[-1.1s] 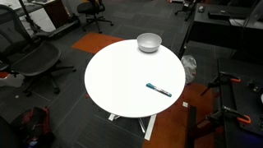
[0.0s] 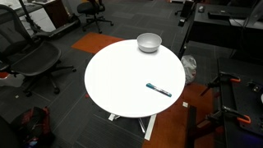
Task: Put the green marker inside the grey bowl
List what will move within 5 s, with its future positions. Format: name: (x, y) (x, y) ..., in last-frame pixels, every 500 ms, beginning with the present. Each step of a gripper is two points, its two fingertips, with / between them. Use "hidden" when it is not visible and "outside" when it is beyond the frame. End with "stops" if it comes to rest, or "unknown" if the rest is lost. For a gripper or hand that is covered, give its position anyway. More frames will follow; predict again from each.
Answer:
green marker: (159, 90) (159, 90) (159, 90) (159, 90) (159, 90) (159, 90) (159, 90) (158, 89) (158, 89) (156, 78) (153, 57)
gripper: (185, 17)/(181, 25) (182, 36)/(177, 46) (177, 51)/(171, 62) (174, 67)/(169, 79) (169, 75)/(164, 88) (165, 77)/(159, 91) (164, 80)/(158, 93) (163, 84)/(159, 94) (162, 90)/(161, 92) (159, 80)/(158, 82) (156, 58)/(155, 60)

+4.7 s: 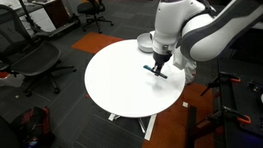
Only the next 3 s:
green marker: (155, 72) (152, 50) (150, 42) (148, 34) (148, 33) (148, 38) (148, 43)
gripper: (158, 73)/(157, 75) (155, 51)/(154, 53) (152, 32)/(150, 34) (150, 30)/(149, 31) (149, 34)/(147, 35) (150, 32)/(144, 37) (151, 30)/(142, 37)

